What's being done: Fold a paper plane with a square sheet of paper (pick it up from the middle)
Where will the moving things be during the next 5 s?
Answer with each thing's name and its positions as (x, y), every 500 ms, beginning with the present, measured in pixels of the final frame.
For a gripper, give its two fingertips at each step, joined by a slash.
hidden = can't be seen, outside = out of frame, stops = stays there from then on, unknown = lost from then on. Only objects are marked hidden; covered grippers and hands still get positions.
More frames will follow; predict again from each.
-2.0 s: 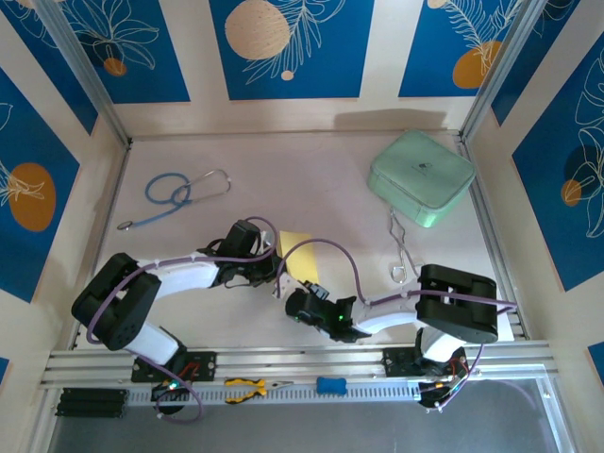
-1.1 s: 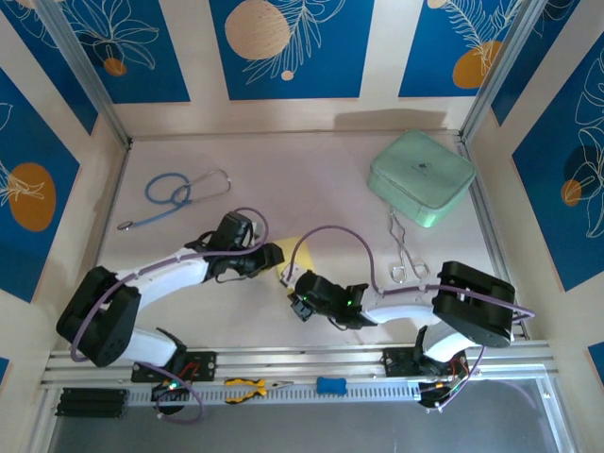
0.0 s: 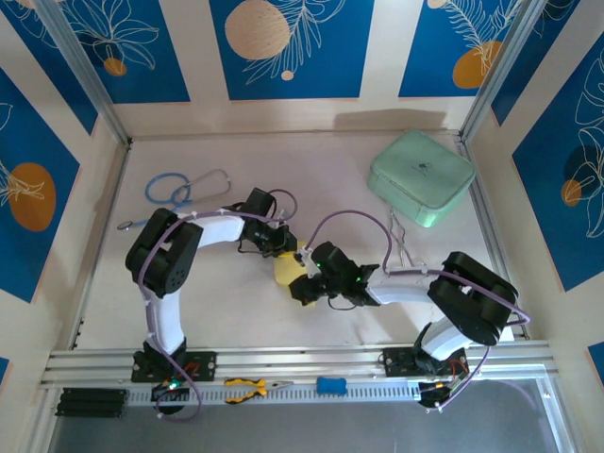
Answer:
robot's left gripper: (294, 253)/(297, 251) (296, 254)/(299, 253) (296, 254)/(299, 253) (297, 253)/(299, 253) (297, 253)/(299, 253) (297, 253)/(299, 253) (297, 253)/(299, 253) (297, 253)/(299, 253) (292, 244)/(299, 242) (273, 241)/(279, 239) (276, 270)/(277, 270)
robot's right gripper: (291, 288)/(292, 288) (294, 282)/(295, 282) (298, 280)/(299, 279) stops

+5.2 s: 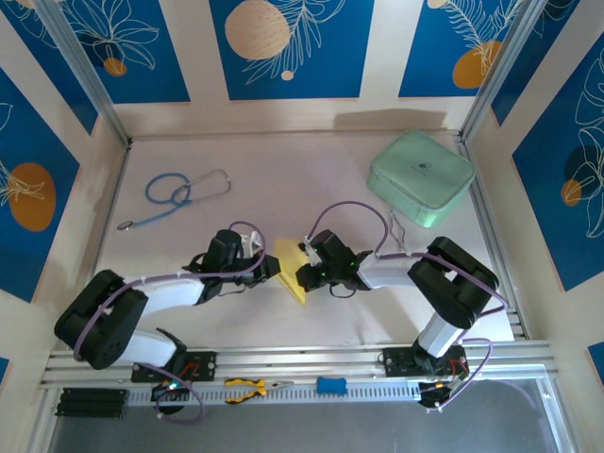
robot's right gripper: (300, 277)/(300, 277) (300, 277)/(300, 277) (299, 277)/(300, 277) (299, 277)/(300, 277) (299, 277)/(300, 277) (299, 277)/(300, 277) (299, 273)/(310, 272) (294, 289)/(294, 289) (290, 292)/(291, 292) (293, 296)/(293, 296) (298, 302)/(298, 302)

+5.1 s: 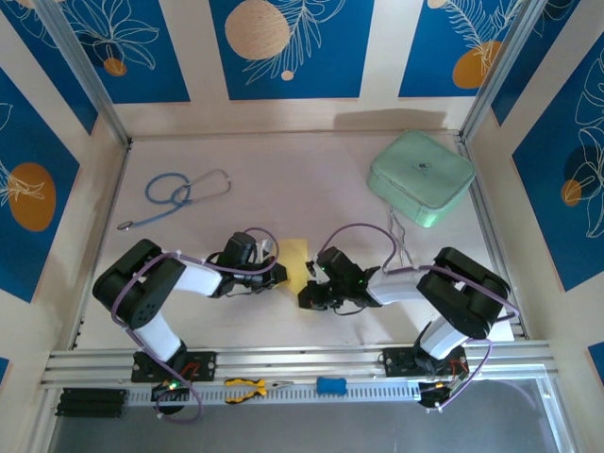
robot's left gripper: (289, 279)/(289, 278) (289, 279)/(289, 278) (289, 279)/(289, 278) (288, 277)/(290, 275) (291, 284)/(292, 284) (283, 278)/(284, 277) (266, 269)/(267, 268) (266, 259)/(268, 258) (283, 269)/(284, 268) stops
robot's right gripper: (300, 303)/(300, 303) (292, 290)/(293, 290) (297, 293)/(298, 293) stops

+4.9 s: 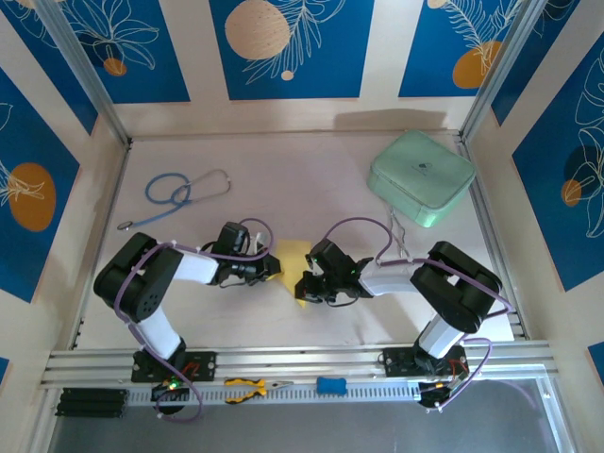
robot's left gripper: (282, 271)/(282, 270) (275, 266)/(275, 266) (270, 255)/(271, 255) (287, 273)/(288, 272) (288, 276)/(288, 276) (288, 276)/(288, 276) (277, 276)/(280, 275) (258, 270)/(269, 263) (255, 274)/(266, 265) (265, 267)/(274, 258) (265, 266)/(275, 256)
robot's right gripper: (298, 296)/(298, 296) (298, 297)/(299, 297) (298, 297)/(299, 297) (298, 298)/(299, 298) (301, 298)/(302, 298) (309, 310)/(310, 310) (323, 297)/(326, 297) (296, 284)/(306, 285) (293, 279)/(294, 279) stops

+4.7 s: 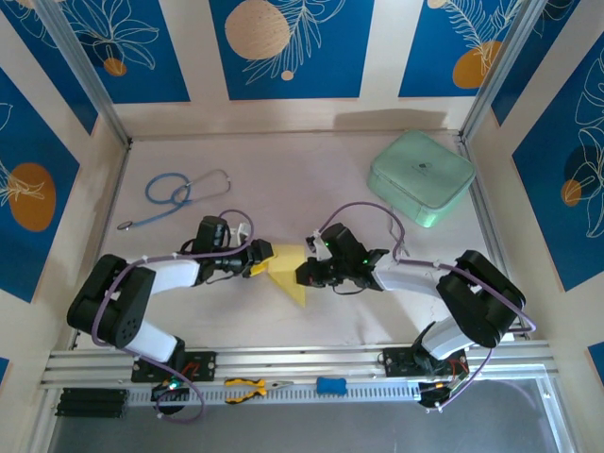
robot's left gripper: (267, 264)/(276, 254) (265, 267)/(275, 257) (277, 262)/(281, 256) (274, 254)/(274, 253) (267, 254)/(268, 253) (267, 259)/(267, 258) stops
robot's right gripper: (296, 278)/(297, 278) (298, 276)/(298, 276) (300, 277)/(300, 277) (308, 277)/(316, 277) (286, 297)/(295, 289) (281, 290)/(288, 282) (284, 289)/(291, 282) (291, 287)/(294, 285) stops

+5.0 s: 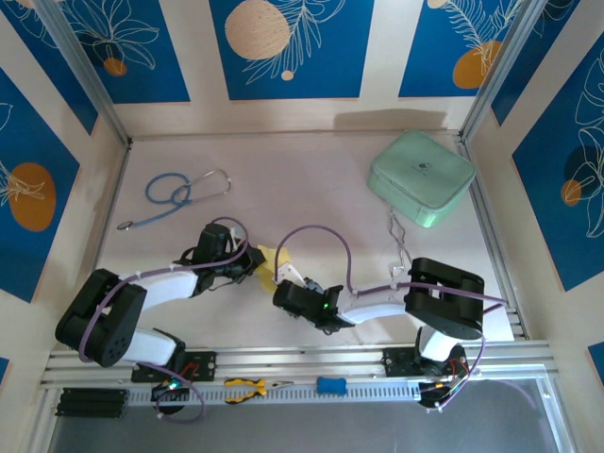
robot's right gripper: (292, 289)/(297, 285) (292, 288)/(294, 287) (293, 288)/(294, 287) (291, 289)/(292, 289) (287, 287)/(288, 286) (286, 284)/(287, 284) (286, 285)/(286, 285) stops

